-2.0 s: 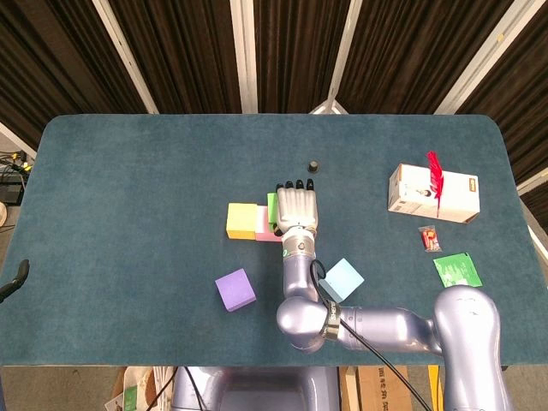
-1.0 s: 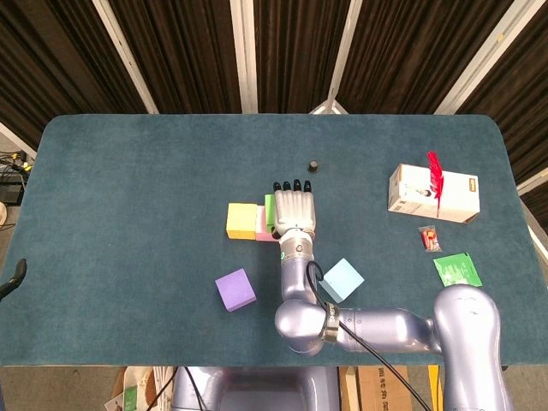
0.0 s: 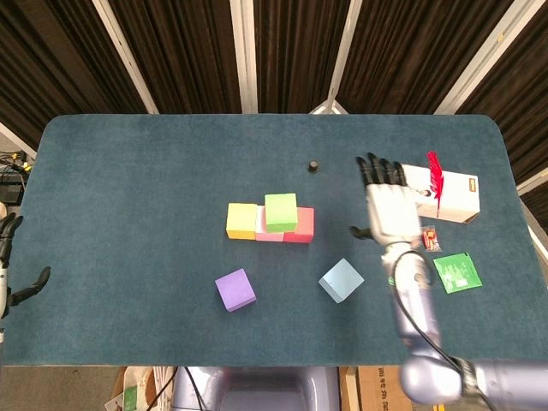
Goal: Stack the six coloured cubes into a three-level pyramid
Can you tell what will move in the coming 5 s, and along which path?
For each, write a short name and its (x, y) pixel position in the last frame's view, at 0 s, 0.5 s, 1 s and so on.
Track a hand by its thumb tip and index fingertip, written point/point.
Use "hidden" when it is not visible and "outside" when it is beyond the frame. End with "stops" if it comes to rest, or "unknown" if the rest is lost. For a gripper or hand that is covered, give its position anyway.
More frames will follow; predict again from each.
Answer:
purple cube: (235, 289) (235, 289) (235, 289) (235, 289) (235, 289) (235, 289) (236, 289) (237, 287) (239, 285) (235, 289) (186, 259)
left robot hand: (49, 268)/(21, 217) (74, 269)/(61, 212) (128, 271)/(144, 216) (166, 281)/(205, 240) (197, 298)/(239, 263) (214, 307)/(257, 277) (223, 306)/(263, 279) (225, 302)/(264, 277) (228, 298)/(258, 279) (223, 301)/(254, 283) (174, 277)/(201, 246)
right robot hand: (350, 228)/(358, 158) (450, 271)/(468, 207) (471, 307)/(488, 247) (483, 303)/(507, 244) (491, 302)/(521, 245) (495, 301)/(530, 245) (498, 300)/(536, 246) (500, 300)/(540, 246) (501, 299)/(543, 246) stops

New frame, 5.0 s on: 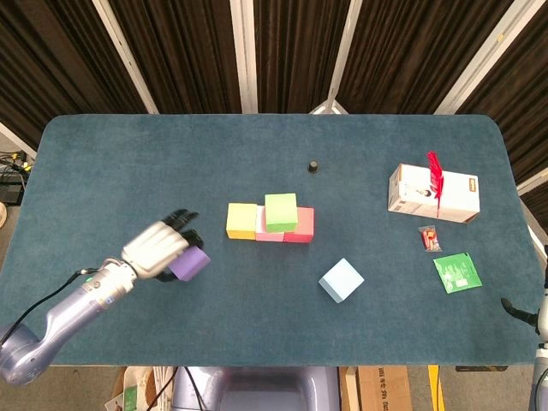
purple cube: (186, 259) (154, 229) (157, 219) (158, 218) (162, 221) stops
left robot hand: (174, 277)/(201, 246) (150, 247)/(164, 211) (158, 237)/(164, 201) (159, 235)/(163, 199) (152, 240)/(155, 194) (149, 228)/(159, 175) (152, 250)/(180, 206) (126, 259)/(152, 213) (109, 258)/(127, 208) (123, 238)/(143, 192) (138, 234)/(158, 189)
right robot hand: (502, 299)/(545, 246) (498, 300)/(540, 246) (498, 300)/(538, 247) (498, 300)/(539, 247) (498, 300)/(539, 247) (496, 299)/(536, 246) (492, 301)/(529, 248) (488, 302)/(525, 248) (484, 303)/(519, 249) stops

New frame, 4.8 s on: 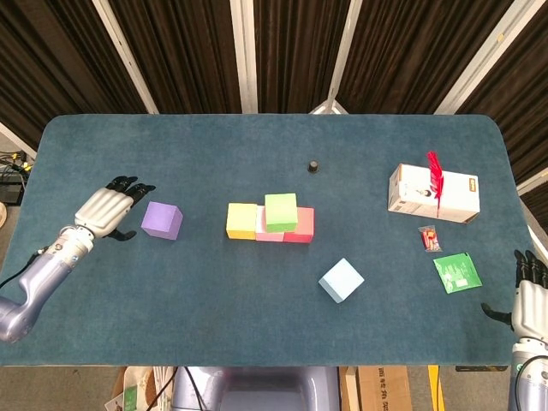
purple cube: (162, 221) (162, 221) (162, 221) (162, 221) (162, 221) (161, 221) (165, 213) (183, 206) (207, 208) (227, 213) (235, 210)
left robot hand: (135, 232)/(155, 187) (142, 236)/(161, 191) (150, 237)/(168, 193) (155, 234)/(171, 195) (156, 232)/(169, 199) (156, 232)/(168, 203) (159, 225)/(172, 194) (178, 220)/(189, 186) (202, 222)/(211, 187) (222, 226)/(231, 193) (231, 223)/(240, 190)
right robot hand: (482, 304)/(515, 251) (483, 304)/(517, 250) (484, 304)/(519, 250) (485, 304)/(520, 251) (486, 304)/(521, 251) (486, 304)/(523, 251) (488, 303)/(525, 250) (479, 303)/(503, 246) (471, 308)/(481, 248) stops

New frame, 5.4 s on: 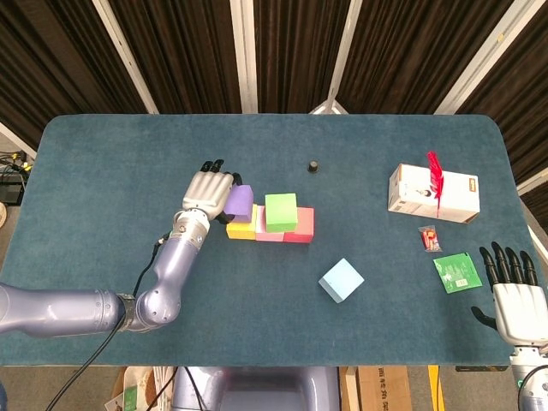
purple cube: (235, 204) (240, 208) (244, 210) (248, 211) stops
left robot hand: (232, 217)/(241, 183) (238, 220)/(246, 188) (242, 222)/(250, 190) (246, 223)/(254, 191) (249, 224)/(257, 192) stops
right robot hand: (473, 307)/(481, 247) (473, 306)/(483, 247) (476, 306)/(487, 246) (477, 305)/(489, 245) (478, 305)/(491, 245) (478, 304)/(492, 245) (479, 304)/(493, 244) (480, 304)/(495, 244) (481, 303)/(497, 243) stops

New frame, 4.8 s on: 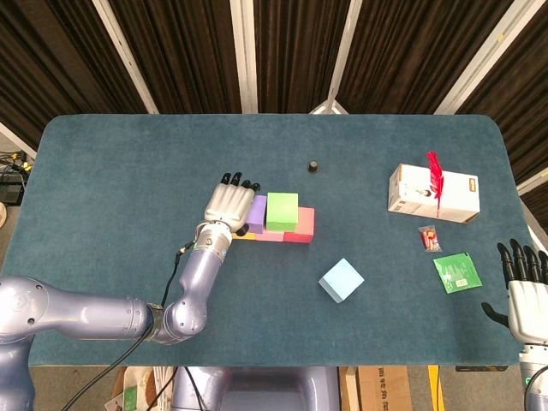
left robot hand: (247, 226)/(259, 188) (248, 225)/(259, 192) (250, 223)/(261, 189) (249, 222)/(259, 188) (249, 222)/(259, 188) (250, 223)/(260, 190) (250, 223)/(260, 189) (251, 223)/(260, 188) (251, 223)/(261, 187) (251, 224)/(262, 186) (254, 225)/(268, 177)

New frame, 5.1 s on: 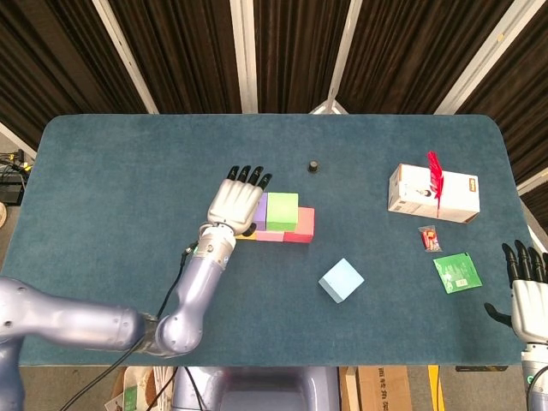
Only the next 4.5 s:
left robot hand: (254, 224)/(271, 175) (195, 212)/(212, 152) (87, 270)/(91, 213) (79, 285)/(75, 232) (76, 283)/(68, 232) (77, 281)/(69, 230) (78, 279)/(70, 230) (77, 278)/(69, 230) (77, 277)/(69, 230) (72, 275)/(64, 228)
right robot hand: (485, 304)/(503, 244) (472, 304)/(486, 244) (437, 300)/(427, 237) (403, 308)/(371, 254) (376, 309)/(339, 261) (360, 302)/(323, 259) (354, 297)/(321, 261) (349, 294)/(322, 264) (351, 292)/(328, 266) (360, 292)/(338, 265)

